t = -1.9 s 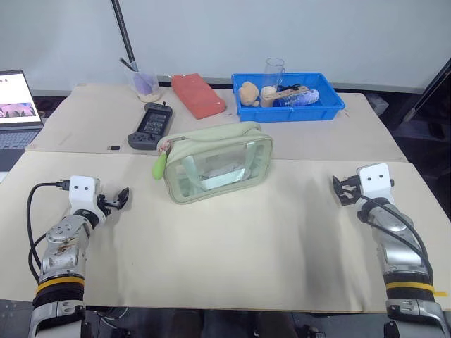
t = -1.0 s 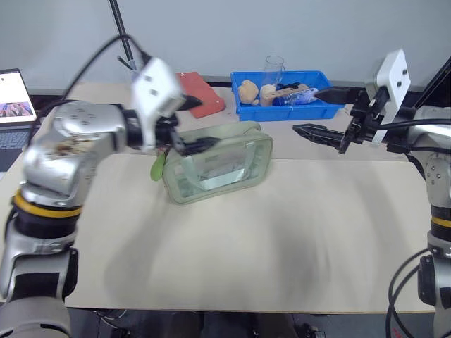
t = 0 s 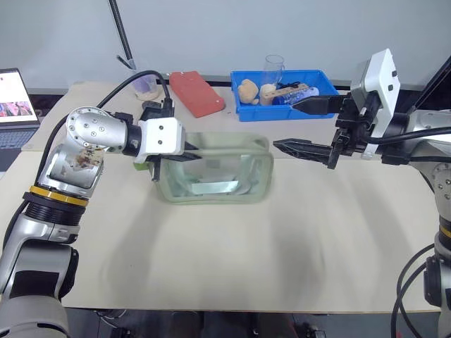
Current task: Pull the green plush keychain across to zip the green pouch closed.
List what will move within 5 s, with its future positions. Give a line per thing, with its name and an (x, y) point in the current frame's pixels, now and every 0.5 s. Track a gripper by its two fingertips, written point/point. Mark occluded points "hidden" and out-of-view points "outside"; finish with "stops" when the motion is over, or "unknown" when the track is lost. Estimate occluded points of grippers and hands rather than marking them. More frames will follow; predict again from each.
green pouch with clear window: (214, 168) (211, 174) (208, 173) (206, 173) (205, 172) (204, 172) (204, 172) (204, 174) (205, 173) (206, 171) (208, 171)
green plush keychain: (143, 161) (140, 165) (138, 164) hidden (140, 162) (139, 158) (139, 131) (180, 137) (185, 141) (184, 139) (181, 137)
left gripper: (202, 158)/(199, 149) (198, 170)/(199, 157) (220, 180)/(218, 142) (220, 180)/(216, 136) (158, 159)/(141, 147) (145, 162)/(130, 159) (138, 131)/(131, 129) (178, 141)/(172, 133) (166, 163)/(149, 139) (157, 168)/(152, 161) (158, 168)/(156, 166)
right gripper: (273, 143)/(292, 106) (265, 146)/(283, 108) (259, 171)/(270, 142) (256, 174)/(263, 163) (255, 172)/(260, 167) (254, 172)/(259, 166) (255, 171)/(260, 165) (255, 171)/(260, 164) (255, 169)/(260, 163) (255, 169)/(259, 163) (225, 166)/(232, 148)

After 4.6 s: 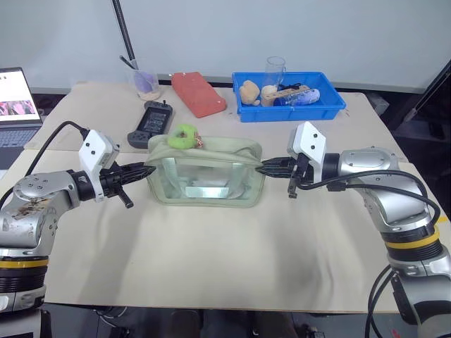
green pouch with clear window: (206, 171) (209, 171) (211, 171) (211, 175) (209, 180) (209, 184) (209, 184) (209, 184) (210, 180) (211, 170) (209, 163)
green plush keychain: (184, 138) (181, 137) (178, 137) (170, 139) (171, 152) (174, 157) (171, 154) (175, 154) (195, 142) (225, 121) (260, 120)
left gripper: (156, 168)/(154, 166) (159, 168)/(157, 166) (161, 168)/(159, 166) (160, 178)/(157, 176) (158, 186)/(156, 184) (158, 186)/(156, 184) (158, 186)/(156, 184) (158, 185)/(156, 183) (159, 181)/(157, 179) (161, 173)/(159, 171) (158, 167)/(156, 165)
right gripper: (254, 169)/(259, 163) (218, 166)/(225, 144) (182, 163)/(191, 125) (206, 120)/(216, 82) (197, 158)/(197, 124) (183, 166)/(179, 134) (188, 162)/(184, 138) (189, 161)/(187, 149) (202, 144)/(201, 140) (231, 124)/(231, 119) (265, 124)/(265, 119)

